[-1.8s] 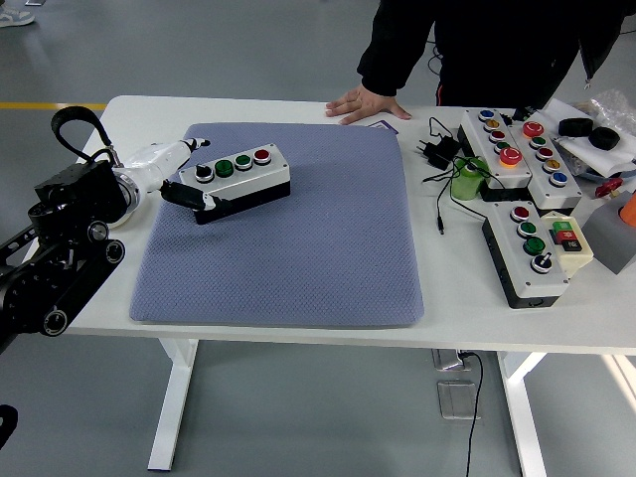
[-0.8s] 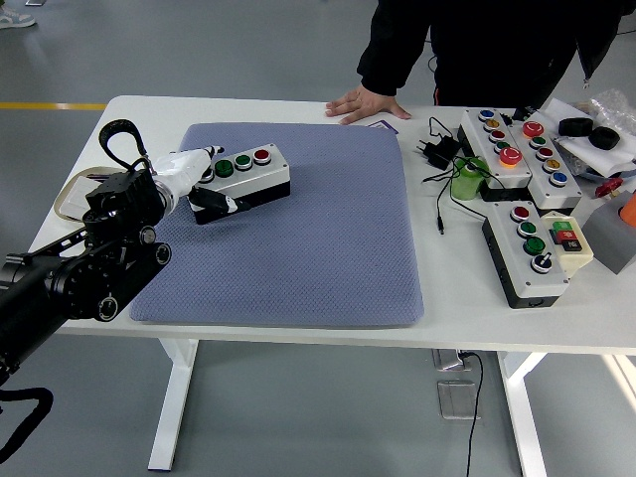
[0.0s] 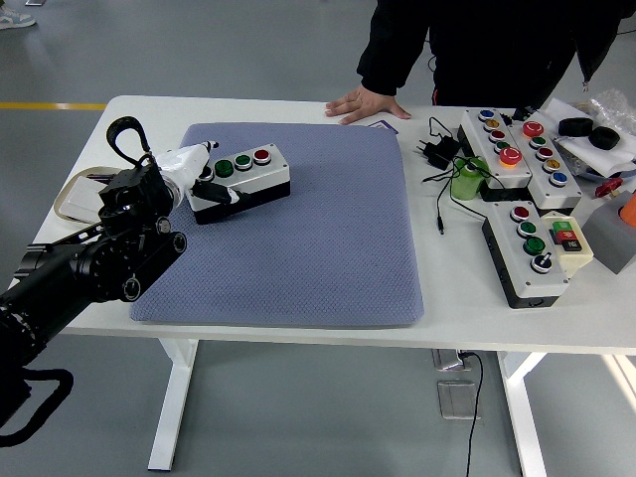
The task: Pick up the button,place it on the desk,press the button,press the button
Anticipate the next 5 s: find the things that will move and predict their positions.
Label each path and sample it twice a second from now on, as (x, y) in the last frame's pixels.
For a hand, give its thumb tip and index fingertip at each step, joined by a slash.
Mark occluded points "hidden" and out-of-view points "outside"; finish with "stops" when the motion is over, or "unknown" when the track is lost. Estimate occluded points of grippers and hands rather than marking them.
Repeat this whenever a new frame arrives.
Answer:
grey four-button control box: (236, 184) (236, 184) (237, 185) (241, 186) (243, 192) (254, 183) (279, 191) (297, 202) (303, 204) (301, 207) (297, 212)
left robot hand: (248, 197)/(218, 145) (232, 208)/(213, 150) (225, 214)/(213, 149) (232, 212)/(217, 159) (236, 221)/(220, 168) (244, 209)/(229, 159) (263, 217)/(256, 164) (274, 227)/(278, 170) (277, 229)/(287, 171) (276, 231)/(285, 173) (272, 237)/(280, 180)

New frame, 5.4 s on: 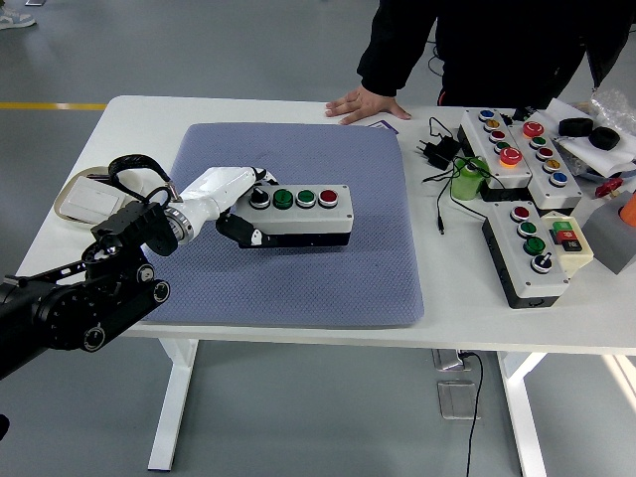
grey four-button control box: (293, 216) (284, 222) (280, 224) (281, 231) (281, 237) stops
left robot hand: (269, 240)/(276, 184) (262, 244)/(267, 189) (258, 245)/(264, 191) (257, 252)/(266, 200) (257, 260)/(266, 207) (265, 250)/(274, 192) (275, 213)/(273, 141) (269, 180)/(272, 112) (253, 190)/(275, 164) (274, 217)/(296, 195) (283, 229)/(304, 210)

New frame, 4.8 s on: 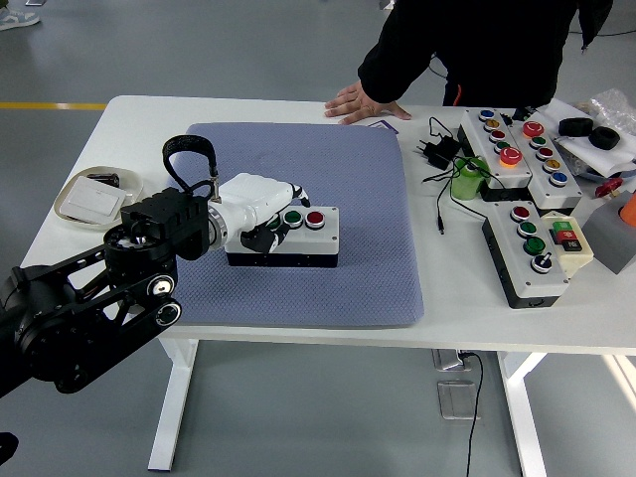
left robot hand: (286, 227)/(308, 206) (277, 233)/(297, 216) (273, 239)/(293, 219) (274, 220)/(294, 199) (293, 219)/(315, 197) (304, 237)/(326, 218) (303, 237)/(325, 219) (298, 228)/(318, 211) (295, 230)/(315, 215) (294, 237)/(315, 221) (292, 237)/(314, 218)

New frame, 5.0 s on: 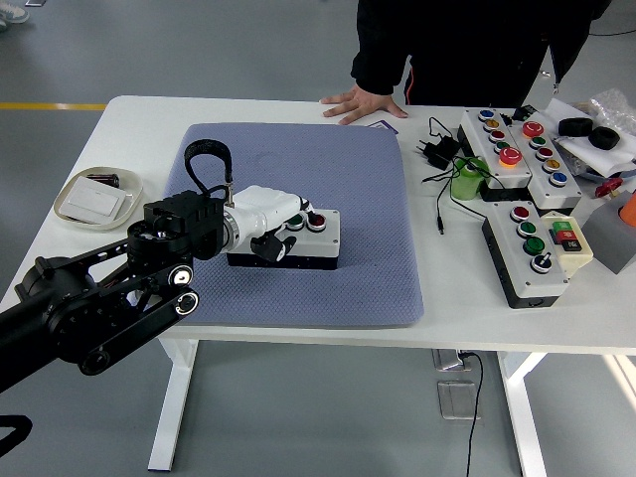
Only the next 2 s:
grey four-button control box: (282, 238) (281, 236) (281, 236) (281, 236) (278, 207)
left robot hand: (293, 238)/(314, 221) (269, 190)/(282, 164) (230, 112)/(211, 80) (146, 60)/(147, 55) (97, 42)/(120, 56)
human hand on the right: (407, 116)/(340, 123) (404, 125)/(348, 131) (394, 148)/(368, 151) (364, 220)/(345, 216) (334, 219)/(317, 213)

